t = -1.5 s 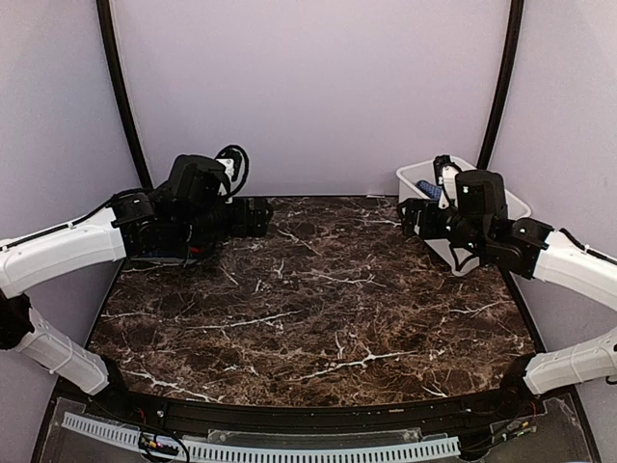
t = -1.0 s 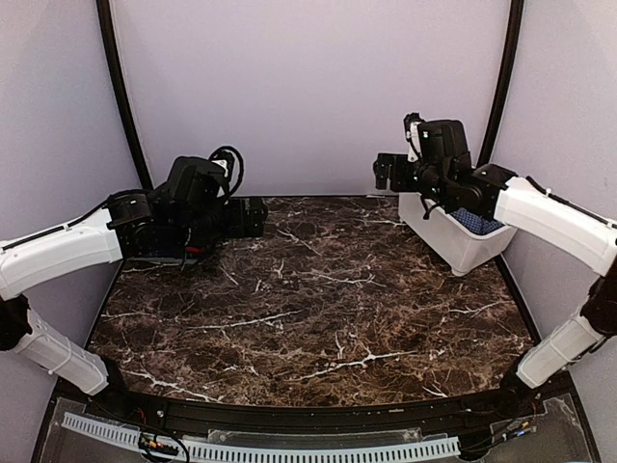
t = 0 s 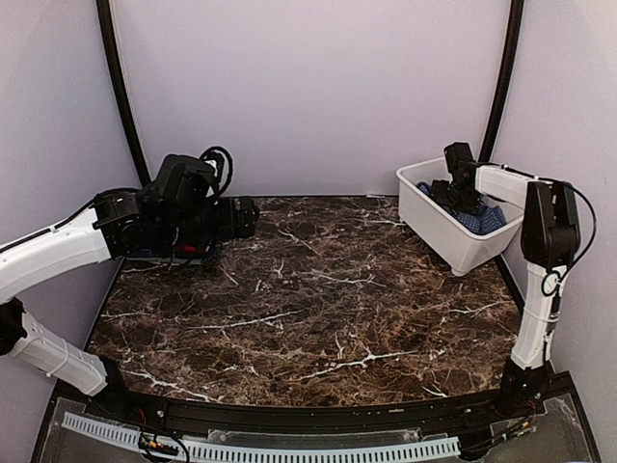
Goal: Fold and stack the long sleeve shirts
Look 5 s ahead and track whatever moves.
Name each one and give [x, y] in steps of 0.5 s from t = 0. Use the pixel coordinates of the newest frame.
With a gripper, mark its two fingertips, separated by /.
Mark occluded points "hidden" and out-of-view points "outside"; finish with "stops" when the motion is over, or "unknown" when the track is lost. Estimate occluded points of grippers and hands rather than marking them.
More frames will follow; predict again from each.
blue checked long sleeve shirt: [465, 207] [465, 197] [466, 186] [458, 173] [409, 149] [360, 210] [343, 288] [343, 293] [343, 293] [343, 295] [342, 299]
robot's left gripper: [216, 215]/[259, 212] [223, 220]/[265, 217] [222, 220]/[264, 216] [220, 217]/[262, 212] [219, 213]/[261, 207] [216, 210]/[258, 203] [221, 224]/[261, 219] [248, 248]/[286, 248] [294, 255]/[330, 262] [292, 285]/[293, 285] [290, 302]/[291, 302]
robot's right gripper: [436, 201]/[467, 207] [434, 218]/[454, 222] [445, 211]/[447, 211] [465, 127]/[467, 127] [421, 68]/[423, 69] [328, 129]/[330, 129] [315, 231]/[344, 223] [373, 259]/[403, 256] [385, 266]/[411, 271] [380, 258]/[382, 259] [352, 235]/[352, 235]

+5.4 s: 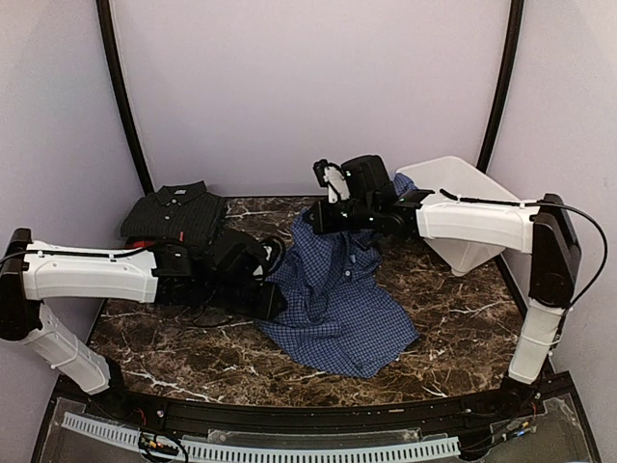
blue checked long sleeve shirt: [340, 299] [333, 297] [326, 296] [321, 295] [318, 294] [319, 291] [319, 291] [338, 294] [344, 294] stops
robot's left gripper: [276, 303]/[286, 305] [236, 256]/[263, 255] [249, 243]/[280, 242] [253, 234]/[254, 234] [220, 233]/[221, 233] [225, 231]/[226, 230] [232, 221]/[232, 221] [249, 206]/[249, 206] [239, 203]/[262, 198] [234, 230]/[260, 224] [228, 263]/[254, 256]
robot's right gripper: [304, 218]/[305, 218] [273, 219]/[274, 219] [255, 202]/[255, 202] [260, 211]/[271, 209] [345, 255]/[368, 250] [377, 295]/[399, 290] [395, 307]/[395, 307] [423, 321]/[423, 321] [416, 314]/[434, 317] [372, 295]/[402, 291] [300, 305]/[322, 292]

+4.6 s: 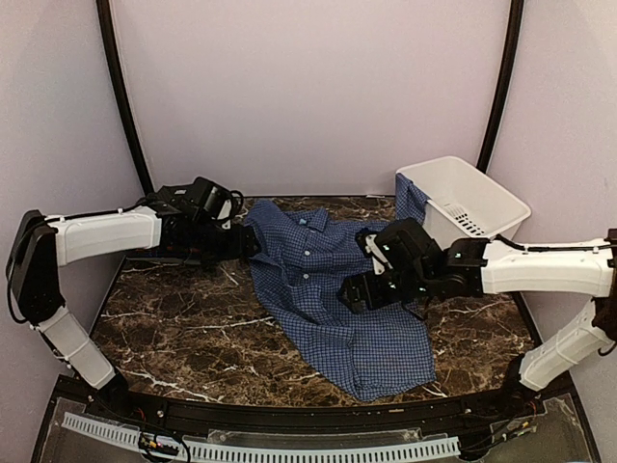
blue checked long sleeve shirt: [344, 294] [346, 294] [347, 293] [347, 294] [354, 300] [330, 285] [213, 227] [191, 238] [276, 294] [296, 306] [297, 306]
robot's left gripper: [233, 253]/[259, 248] [225, 263]/[251, 256] [218, 271]/[243, 261] [219, 279]/[244, 269] [237, 265]/[253, 259] [226, 212]/[226, 212] [127, 98]/[127, 97] [162, 76]/[162, 76] [337, 221]/[342, 221] [296, 196]/[323, 196] [200, 248]/[227, 239]
robot's right gripper: [338, 296]/[373, 285] [307, 312]/[308, 312] [336, 351]/[336, 351] [341, 350]/[341, 349] [355, 281]/[356, 280] [336, 243]/[336, 243] [232, 217]/[233, 217] [250, 239]/[250, 238] [385, 318]/[386, 318] [385, 313]/[413, 309] [308, 285]/[344, 269]

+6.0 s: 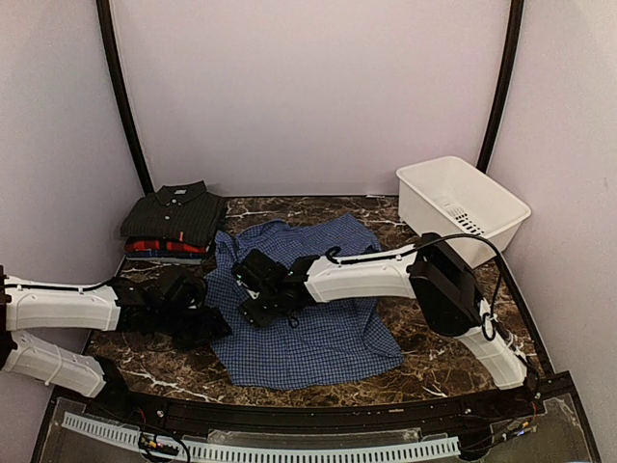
blue checked long sleeve shirt: [299, 306] [301, 306] [305, 308] [311, 308] [308, 308] [307, 308] [307, 308] [307, 308] [307, 304] [307, 292] [311, 297]
robot's left gripper: [207, 341]/[231, 331] [224, 344]/[225, 343] [227, 357]/[227, 357] [216, 376]/[222, 376] [207, 270]/[231, 266] [215, 252]/[234, 247] [223, 258]/[240, 253] [223, 262]/[239, 256] [243, 238]/[244, 237] [262, 177]/[263, 176] [274, 204]/[281, 202]
robot's right gripper: [248, 317]/[270, 299] [267, 299]/[267, 298] [348, 194]/[349, 194] [436, 171]/[437, 171] [449, 158]/[449, 158] [445, 152]/[446, 152] [440, 156]/[440, 156] [440, 158]/[440, 158] [448, 154]/[448, 154] [489, 131]/[490, 132] [439, 145]/[440, 145]

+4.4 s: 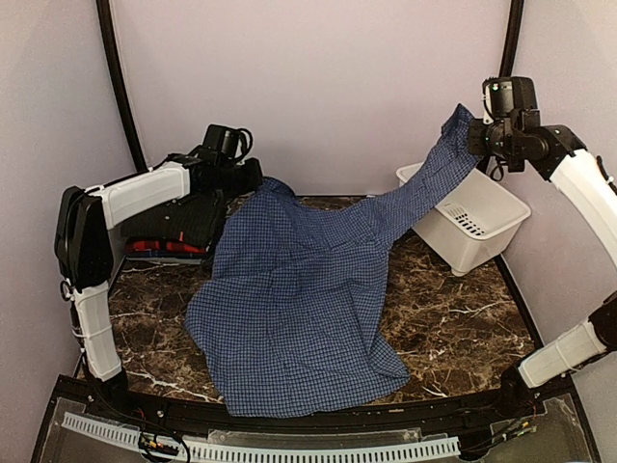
blue checked long sleeve shirt: [307, 292] [311, 295] [310, 310] [310, 310] [314, 310] [332, 312] [336, 319] [335, 320] [334, 320] [334, 321] [339, 324]
robot's left gripper: [260, 182]/[260, 181] [275, 201]/[279, 200] [266, 206]/[286, 200] [281, 265]/[305, 262] [297, 325]/[323, 331] [310, 360]/[335, 372] [309, 364]/[338, 376] [236, 265]/[263, 259] [224, 264]/[243, 258] [243, 259]/[249, 257] [283, 235]/[283, 235]
robot's right gripper: [482, 134]/[482, 134] [458, 138]/[459, 138] [370, 216]/[370, 216] [355, 227]/[356, 227] [366, 238]/[367, 238] [378, 236]/[379, 236] [375, 235]/[375, 235] [359, 238]/[359, 238] [368, 252]/[368, 252] [373, 263]/[374, 263] [374, 272]/[374, 272]

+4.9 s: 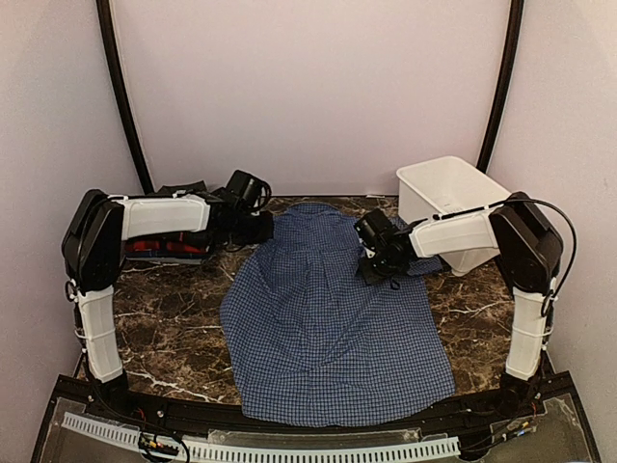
blue checked long sleeve shirt: [336, 322] [349, 330] [353, 332] [353, 332] [353, 332] [356, 334] [360, 338] [361, 340] [360, 339] [358, 337] [355, 332]
robot's left gripper: [269, 236]/[270, 236] [340, 285]/[347, 286] [331, 289]/[353, 294] [274, 253]/[296, 247] [287, 283]/[306, 275] [304, 285]/[315, 280] [297, 282]/[312, 276] [302, 282]/[318, 275] [306, 290]/[322, 283] [307, 268]/[317, 263] [304, 264]/[311, 261]
robot's right gripper: [374, 272]/[374, 272] [377, 270]/[378, 270] [375, 268]/[375, 268] [378, 266]/[379, 266] [381, 267]/[381, 267] [381, 267]/[382, 267] [385, 271]/[385, 271] [389, 271]/[389, 271] [389, 273]/[389, 273] [389, 280]/[390, 280] [386, 278]/[386, 278]

